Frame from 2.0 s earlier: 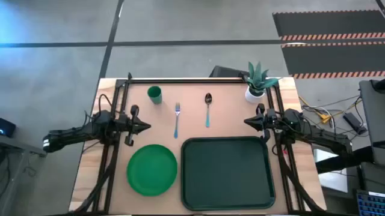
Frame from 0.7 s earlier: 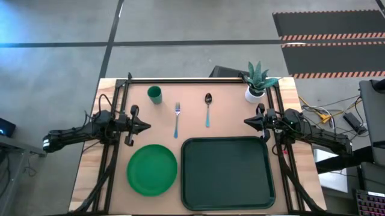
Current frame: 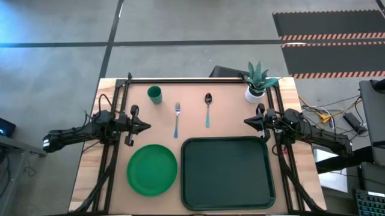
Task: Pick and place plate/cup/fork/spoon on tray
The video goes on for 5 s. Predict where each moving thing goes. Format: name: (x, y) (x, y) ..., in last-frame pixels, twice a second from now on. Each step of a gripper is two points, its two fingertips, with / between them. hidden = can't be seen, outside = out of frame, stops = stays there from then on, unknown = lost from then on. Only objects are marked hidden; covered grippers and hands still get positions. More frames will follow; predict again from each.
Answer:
robot's left gripper: (152, 127)/(152, 127) (152, 127)/(152, 127) (152, 126)/(152, 126) (133, 116)/(133, 116) (136, 110)/(136, 110) (144, 95)/(145, 100) (138, 78)/(143, 84) (144, 75)/(149, 81) (154, 84)/(158, 88) (159, 93)/(162, 97) (159, 94)/(162, 98)
robot's right gripper: (244, 123)/(244, 122) (245, 121)/(245, 121) (253, 110)/(253, 109) (253, 105)/(253, 105) (256, 104)/(256, 103) stops

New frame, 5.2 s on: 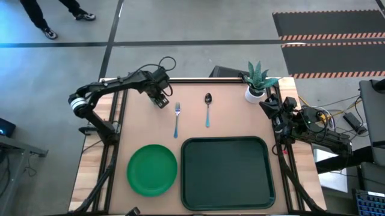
robot's left gripper: (158, 94)/(161, 99) (158, 94)/(161, 99) (158, 90)/(162, 95) (161, 79)/(165, 84) (156, 76)/(160, 80) (155, 78)/(159, 82) (154, 78)/(159, 83) (152, 94)/(156, 98) (155, 125)/(158, 129) (142, 142)/(146, 146) (149, 145)/(152, 150)

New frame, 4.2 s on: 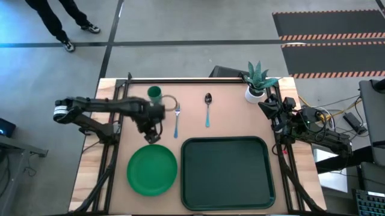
green plate: (152, 170) (152, 169) (152, 169) (152, 169) (152, 169) (157, 168) (177, 166) (206, 162) (218, 175) stops
dark green tray: (227, 173) (227, 173) (227, 173) (227, 173) (227, 173) (230, 173) (238, 173) stops
robot's left gripper: (149, 135)/(152, 140) (148, 147)/(152, 151) (152, 145)/(156, 149) (147, 140)/(151, 145) (145, 145)/(149, 150) (145, 153)/(145, 153) (164, 147)/(164, 147) (188, 147)/(188, 147) (208, 157)/(208, 157) (212, 155)/(212, 155) (209, 153)/(209, 153)

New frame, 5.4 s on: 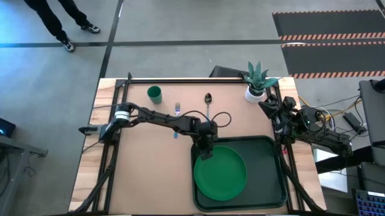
green plate: (220, 173) (221, 173) (221, 173) (221, 173) (221, 173) (221, 173) (221, 173) (221, 173) (216, 173) (207, 172) (205, 171)
dark green tray: (238, 173) (238, 173) (238, 173) (238, 173) (238, 173) (238, 173) (238, 173) (238, 174) (231, 174) (221, 172) (219, 170)
robot's left gripper: (211, 152)/(211, 153) (211, 150)/(212, 152) (212, 145)/(212, 147) (204, 116)/(204, 116) (183, 98)/(183, 98) (179, 96)/(179, 96) (178, 97)/(178, 97) (178, 96)/(178, 96) (176, 96)/(176, 96) (175, 98)/(175, 98) (172, 97)/(172, 97)
robot's right gripper: (256, 104)/(256, 104) (256, 104)/(256, 104) (256, 104)/(256, 104) (246, 114)/(246, 114) (248, 111)/(248, 111) (255, 127)/(255, 127) (256, 140)/(256, 140) (255, 152)/(255, 152) (243, 154)/(243, 154) (225, 149)/(225, 149) (233, 136)/(233, 136)

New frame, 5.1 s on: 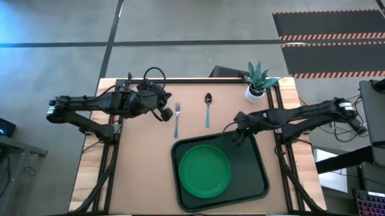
green plate: (205, 171) (205, 171) (205, 171) (204, 171) (196, 169) (191, 168) (191, 168) (191, 168) (190, 169) stops
dark green tray: (219, 170) (219, 170) (219, 170) (219, 170) (212, 168) (207, 167) (207, 167) (207, 168) (206, 169) stops
robot's left gripper: (170, 94)/(170, 94) (172, 129)/(172, 129) (180, 152)/(180, 152) (176, 154)/(176, 154) (169, 154)/(169, 154) (174, 141)/(174, 141) (166, 110)/(166, 110) stops
robot's right gripper: (232, 133)/(232, 133) (237, 123)/(237, 123) (238, 122)/(238, 121) (238, 121)/(238, 121) (238, 121)/(238, 121) (240, 121)/(240, 121) (231, 123)/(231, 123) (225, 125)/(225, 125) (224, 127)/(224, 127) (225, 122)/(225, 122) (225, 129)/(225, 129)

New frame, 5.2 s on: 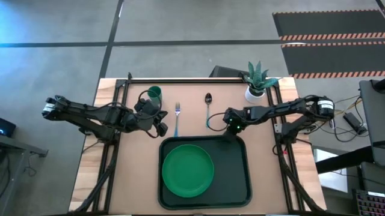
green cup: (155, 95) hidden hidden hidden hidden (155, 95) (163, 92) (185, 114) (211, 132) (217, 142) (220, 146)
robot's left gripper: (167, 112)/(167, 112) (159, 102)/(159, 102) (155, 92)/(159, 97) (155, 93)/(159, 98) (155, 95)/(159, 100) (157, 102)/(157, 102) (165, 98)/(165, 98) (184, 119)/(184, 119) (210, 137)/(210, 137) (213, 147)/(213, 147) (216, 152)/(216, 152)
robot's right gripper: (225, 132)/(225, 132) (220, 123)/(220, 123) (224, 108)/(224, 108) (225, 106)/(225, 106) (225, 106)/(225, 106) (225, 106)/(225, 106) (227, 103)/(227, 103) (235, 89)/(235, 89) (234, 90)/(234, 90) (235, 88)/(235, 88) (237, 85)/(237, 85)

